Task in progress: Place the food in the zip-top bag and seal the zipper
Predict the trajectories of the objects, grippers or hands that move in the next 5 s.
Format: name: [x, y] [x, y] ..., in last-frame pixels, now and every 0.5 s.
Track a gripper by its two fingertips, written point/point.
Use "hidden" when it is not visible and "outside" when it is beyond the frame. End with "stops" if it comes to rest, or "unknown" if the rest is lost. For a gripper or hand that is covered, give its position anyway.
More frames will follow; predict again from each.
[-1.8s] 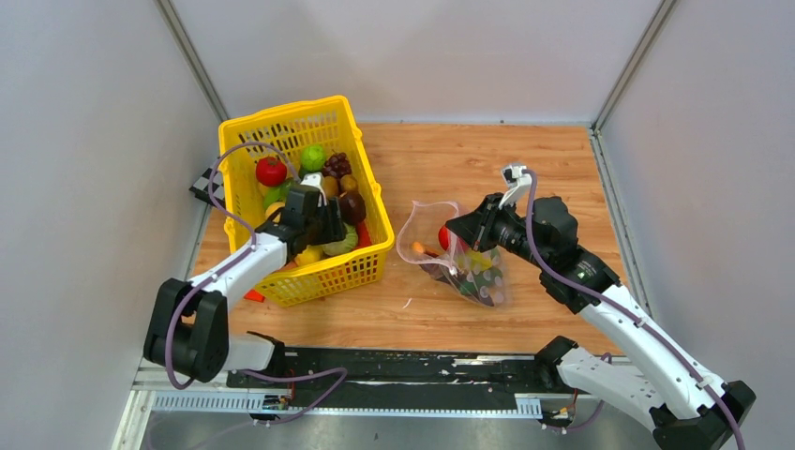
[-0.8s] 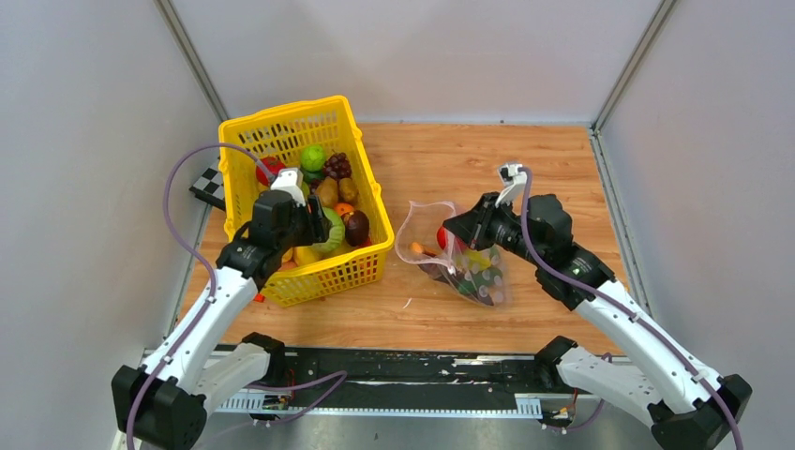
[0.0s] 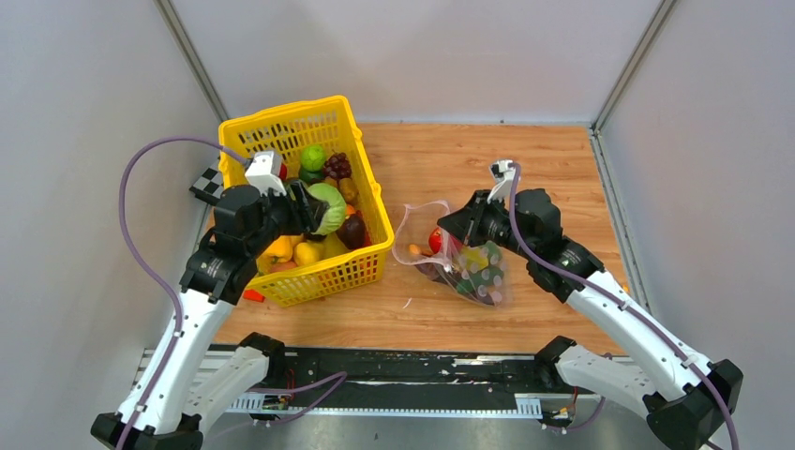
green cabbage: [323, 208] [349, 205] [362, 200] [388, 211] [413, 222] [437, 233] [444, 236] [442, 249] [454, 249] [462, 250] [472, 258]
clear zip-top bag: [452, 255] [453, 249] [453, 252] [455, 255] [458, 258] [460, 261] [461, 262] [461, 262] [465, 260] [473, 262] [476, 260]
robot's left gripper: [304, 204]/[326, 203] [330, 199]/[348, 201] [346, 191]/[359, 197] [389, 208]/[403, 218] [408, 223]/[425, 237] [422, 219]/[442, 232] [428, 223]/[452, 240] [405, 216]/[435, 241] [395, 228]/[423, 249] [410, 232]/[434, 249] [429, 244]/[429, 244]
robot's right gripper: [440, 220]/[440, 220] [445, 210]/[446, 210] [450, 220]/[451, 220] [448, 229]/[449, 229] [452, 228]/[453, 228] [453, 231]/[453, 231] [452, 232]/[452, 232] [453, 230]/[453, 230] [476, 229]/[476, 229] [482, 231]/[483, 231] [487, 231]/[487, 231]

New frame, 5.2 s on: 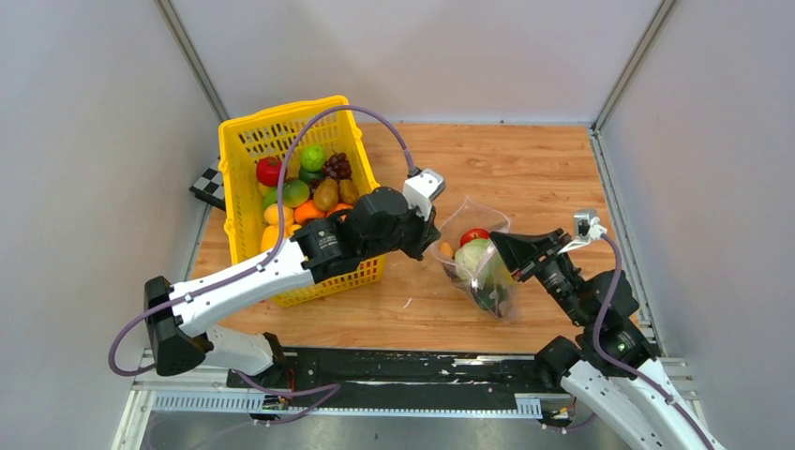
green cabbage: [477, 261] [478, 279] [471, 289] [467, 286] [465, 284] [465, 283] [461, 282] stops
clear zip-top bag: [477, 259] [477, 267] [474, 273] [470, 269] [467, 267] [465, 268] [460, 269] stops
robot's left gripper: [440, 235]/[440, 235] [451, 218]/[451, 218] [442, 214]/[442, 214] [435, 216]/[435, 216] [430, 224]/[430, 224] [403, 215]/[431, 233] [354, 205]/[390, 222] [305, 212]/[344, 218] [294, 216]/[333, 218] [284, 224]/[321, 219] [287, 228]/[322, 221]
robot's right gripper: [491, 233]/[491, 233] [493, 236]/[494, 236] [475, 242]/[475, 242] [470, 238]/[471, 238] [480, 232]/[481, 232] [477, 232]/[477, 232] [465, 232]/[466, 231] [447, 236]/[448, 235] stops

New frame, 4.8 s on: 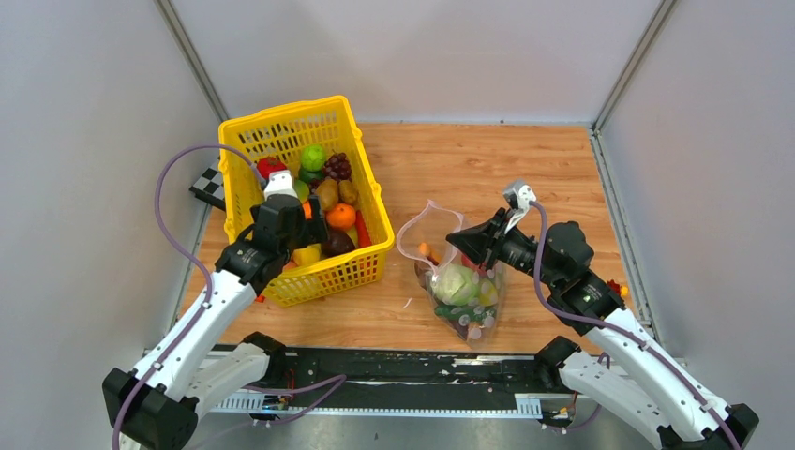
robot's left gripper: [285, 229]/[321, 223] [289, 228]/[324, 220] [291, 229]/[325, 220] [301, 233]/[334, 226] [313, 233]/[339, 228] [309, 234]/[338, 230] [325, 240]/[353, 237] [330, 245]/[346, 243] [319, 233]/[341, 230] [328, 237]/[348, 235] [325, 232]/[343, 231]

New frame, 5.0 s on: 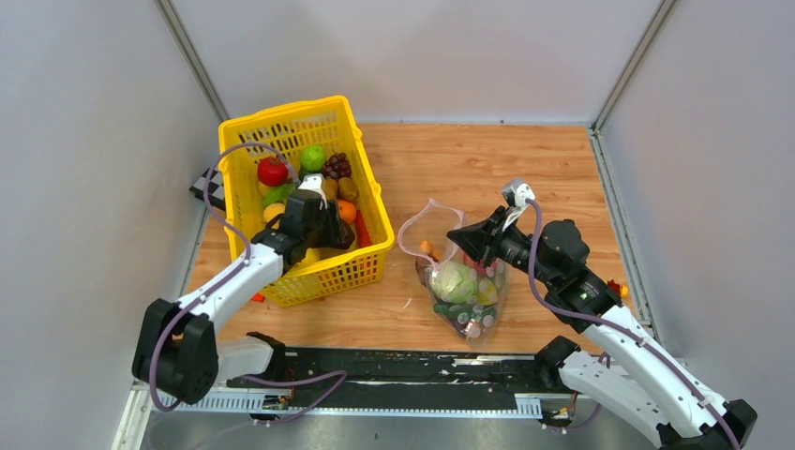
dark purple fruit: [338, 235] [333, 226] [327, 212] [335, 205] [371, 209] [411, 220] [427, 233] [442, 238] [445, 240] stops
robot's left gripper: [325, 233]/[343, 231] [318, 226]/[337, 225] [311, 213]/[330, 212] [319, 204]/[336, 205] [359, 209]/[373, 215] [398, 213]/[414, 223] [413, 226]/[428, 239] [436, 235]/[451, 248] [432, 223]/[459, 244] [405, 217]/[433, 242] [344, 208]/[381, 222]

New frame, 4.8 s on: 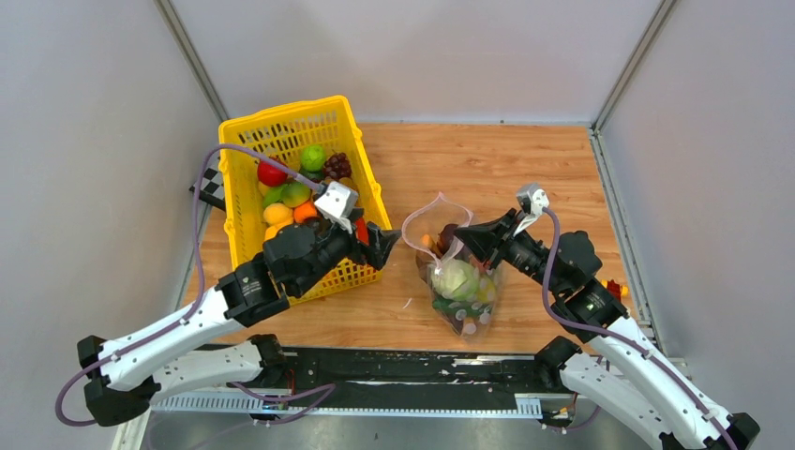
yellow bell pepper: [283, 239] hidden hidden hidden hidden hidden hidden [333, 241] stops
robot's left gripper: [366, 211]/[400, 231] [309, 209]/[349, 214] [268, 220]/[307, 212] [264, 234]/[300, 226] [261, 239]/[295, 231] [264, 242]/[292, 237] [273, 235]/[301, 226] [309, 229]/[336, 224] [323, 239]/[350, 239] stops

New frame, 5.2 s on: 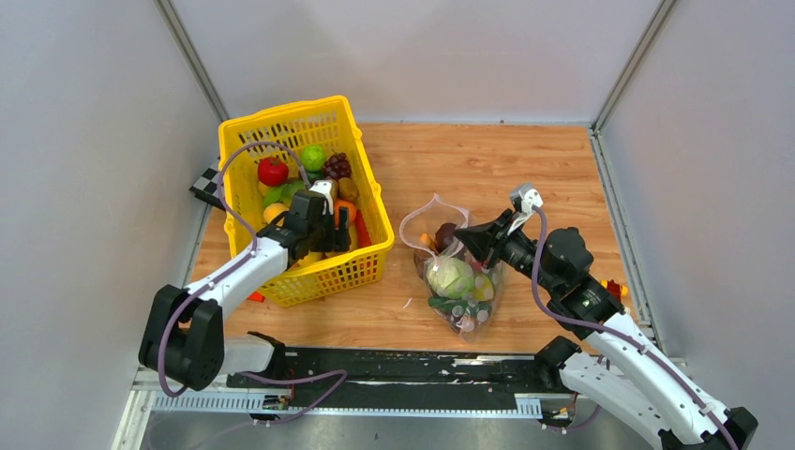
yellow bell pepper: [337, 237] [333, 236] [336, 217] [358, 213] [391, 218] [425, 229] [441, 228] [450, 230] [446, 235] stops
yellow plastic basket: [304, 201] [304, 201] [304, 201] [304, 201] [304, 201] [304, 201] [304, 201] [304, 201] [304, 201] [304, 191] [302, 176]
robot's left gripper: [321, 240]/[348, 241] [317, 233]/[342, 232] [317, 220]/[342, 220] [338, 209]/[359, 216] [377, 213]/[395, 226] [411, 223]/[429, 238] [426, 223]/[445, 238] [443, 229]/[461, 244] [424, 220]/[449, 243] [395, 247]/[416, 275] [366, 242]/[396, 263]

